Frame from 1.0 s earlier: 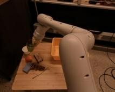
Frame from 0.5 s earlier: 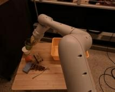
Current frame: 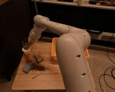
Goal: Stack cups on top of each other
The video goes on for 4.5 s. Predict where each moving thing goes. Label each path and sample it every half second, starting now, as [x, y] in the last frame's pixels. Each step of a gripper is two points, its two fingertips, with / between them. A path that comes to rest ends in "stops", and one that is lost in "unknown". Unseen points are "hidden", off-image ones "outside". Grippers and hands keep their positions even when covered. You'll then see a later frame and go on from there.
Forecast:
translucent green cup: [26, 44] [27, 43] [27, 43] [26, 43] [26, 43] [26, 44] [26, 46] [26, 46] stops
robot's right gripper: [29, 44]/[31, 44] [30, 44]/[31, 44] [29, 43]/[31, 43] [29, 43]/[30, 44] [28, 43]/[30, 44] [28, 44]/[30, 45] [28, 46]/[30, 46] [27, 47]/[29, 47] [24, 46]/[32, 47] [23, 46]/[34, 48]

